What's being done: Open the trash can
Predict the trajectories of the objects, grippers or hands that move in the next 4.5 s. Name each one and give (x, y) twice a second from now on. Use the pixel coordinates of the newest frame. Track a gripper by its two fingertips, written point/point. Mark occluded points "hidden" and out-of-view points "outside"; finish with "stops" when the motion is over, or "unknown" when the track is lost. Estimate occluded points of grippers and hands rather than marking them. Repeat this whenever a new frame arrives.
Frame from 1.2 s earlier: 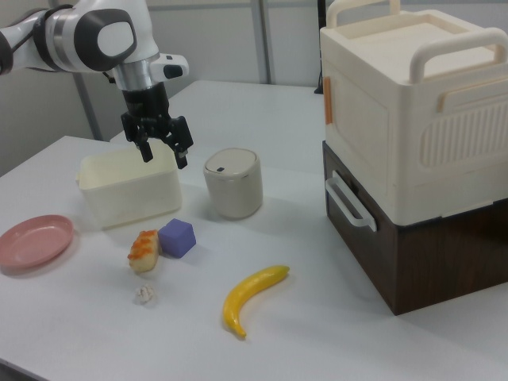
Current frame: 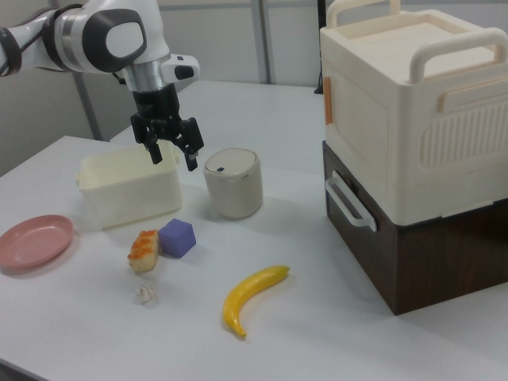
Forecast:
gripper: (194, 168)/(162, 162) (194, 169)/(161, 164) (187, 176)/(157, 171) (183, 172)/(175, 171) (199, 159)/(199, 158) (220, 150)/(219, 150) (231, 161)/(229, 160) (229, 160)/(228, 160) (208, 149)/(197, 147) (191, 156)/(158, 152)

